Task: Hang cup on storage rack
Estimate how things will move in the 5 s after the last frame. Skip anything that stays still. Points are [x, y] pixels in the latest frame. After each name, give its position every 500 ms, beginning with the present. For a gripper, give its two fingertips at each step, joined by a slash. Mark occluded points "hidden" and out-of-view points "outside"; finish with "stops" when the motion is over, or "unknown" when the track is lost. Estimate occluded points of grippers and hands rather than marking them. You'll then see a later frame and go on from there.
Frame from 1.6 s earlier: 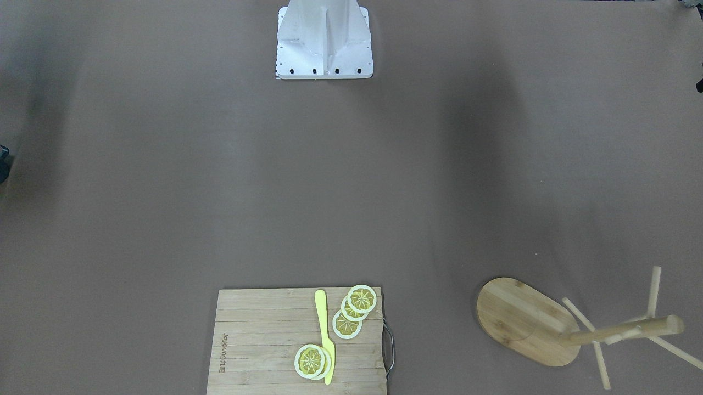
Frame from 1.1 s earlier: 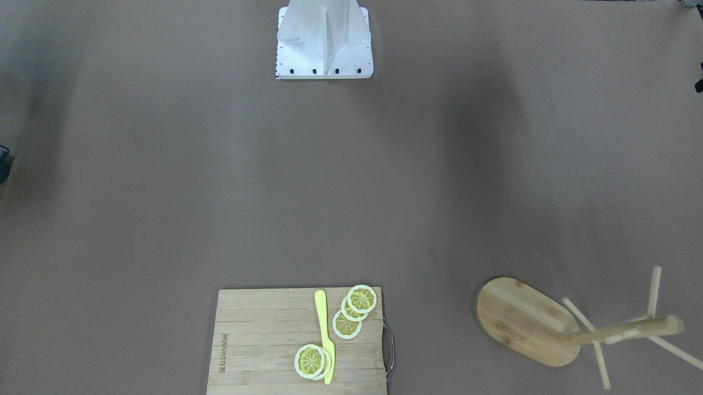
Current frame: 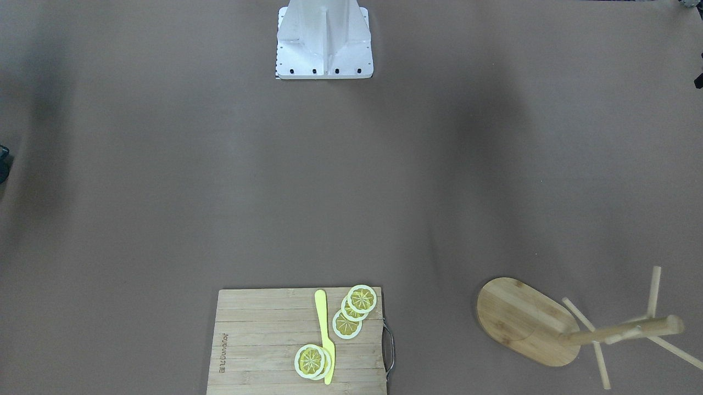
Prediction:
blue mug: [1, 165] [1, 165] [1, 165] [1, 165] [1, 167] [2, 170] [2, 173] [24, 182] [55, 195] [145, 199] [222, 204]
robot's left gripper: outside/[698, 88] outside stops
robot's right gripper: outside outside outside outside outside outside outside outside [7, 182]/[6, 182] [120, 187]/[120, 185] [217, 165]/[217, 164]

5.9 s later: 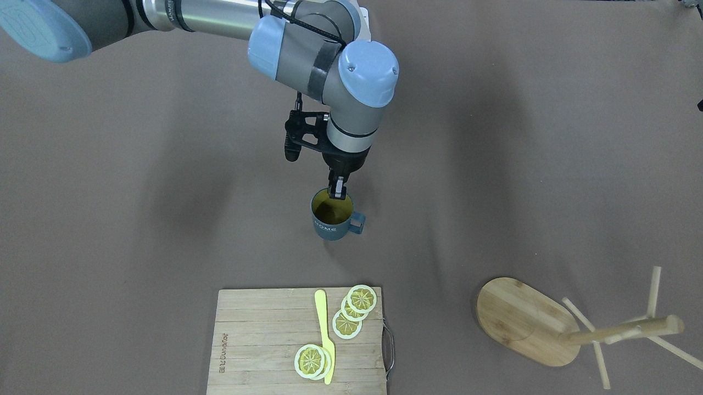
blue mug: [334, 215] [340, 211] [345, 207] stops
robot's left gripper: outside/[702, 110] outside/[702, 110] outside/[701, 109] outside/[700, 108] outside/[695, 110] outside/[680, 121] [695, 153]/[649, 127] [636, 178]/[595, 146] [569, 215]/[534, 179] [504, 225]/[473, 192] [449, 216]/[419, 188]
robot's right gripper: [330, 191]/[330, 189] [347, 185]/[347, 184] [347, 187]/[346, 178] [328, 208]/[317, 172] [223, 235]/[196, 201] [95, 249]/[52, 226] outside outside outside outside outside

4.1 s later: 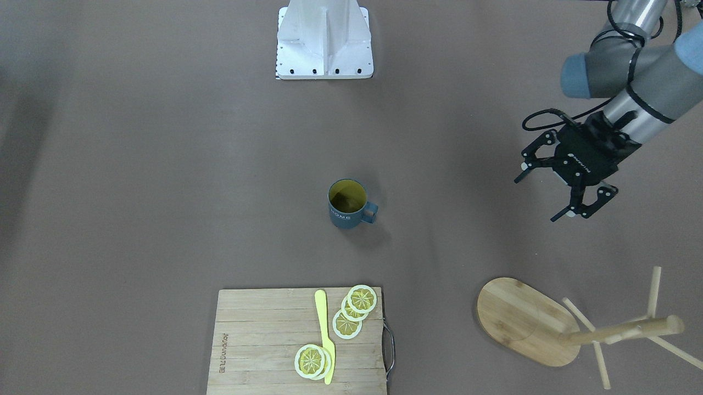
robot's left gripper: [551, 218]/[518, 183] [494, 227]/[465, 194] [441, 213]/[410, 186] [407, 201]/[376, 180] [408, 208]/[377, 191] [398, 219]/[370, 204] [389, 222]/[365, 209] [383, 221]/[364, 211] [378, 220]/[365, 213] [375, 220]/[362, 213] [372, 219]/[362, 214]

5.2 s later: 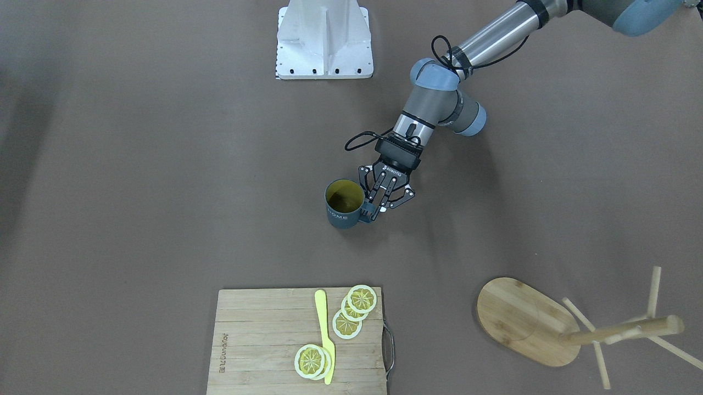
blue mug: [346, 204] [340, 203] [334, 201] [346, 211] [371, 231] [397, 251] [475, 301] [536, 333] [572, 345] [601, 352] [607, 349]
robot's left gripper: [370, 219]/[363, 215] [363, 217]/[362, 216] [356, 218]/[355, 217] [347, 215]/[346, 215] [355, 224]/[354, 224] [373, 243]/[374, 243] [430, 286]/[432, 287] [498, 325]/[500, 326] [525, 335]/[527, 335] [550, 339]/[552, 340] [558, 335]/[560, 336]

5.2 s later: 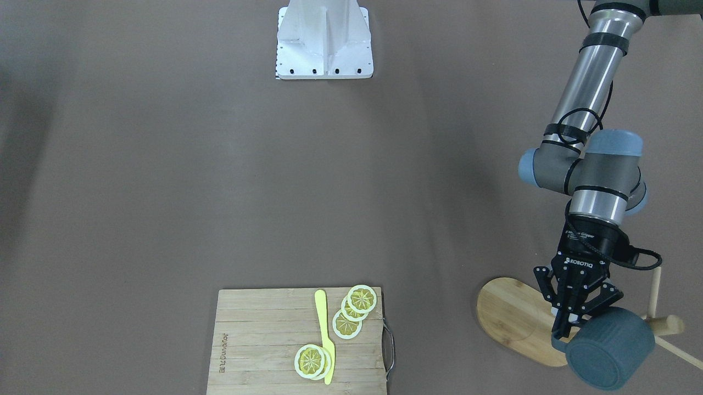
blue mug: [609, 348] [599, 343] [589, 337] [583, 334] stops
wooden peg rack: [576, 326] [571, 323] [566, 321] stops
robot's left gripper: [558, 335]/[561, 336] [547, 331]/[550, 332] [535, 324]/[538, 325] [525, 312]/[554, 322] [519, 290]/[568, 305] [519, 278]/[568, 291] [516, 245]/[565, 256] [509, 191]/[546, 190] [513, 160]/[515, 133] [535, 171]/[511, 142] [571, 179]/[535, 151]

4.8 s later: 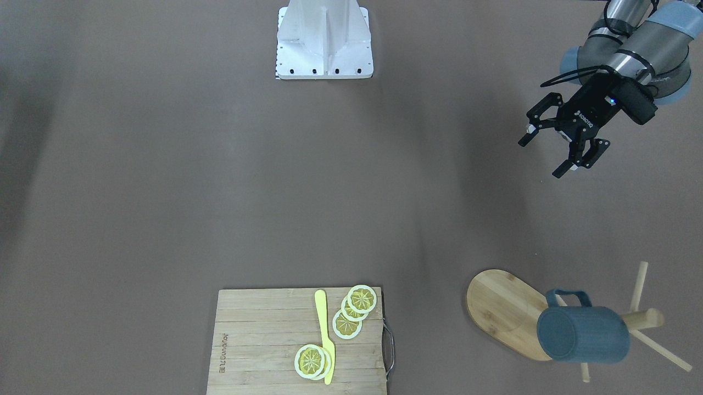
robot's left gripper: [552, 176]/[521, 147] [603, 177]/[561, 150] [643, 184]/[596, 162] [677, 182]/[629, 167] outside/[662, 160] outside/[678, 143] outside/[685, 123] outside/[693, 114] outside/[696, 108] stops

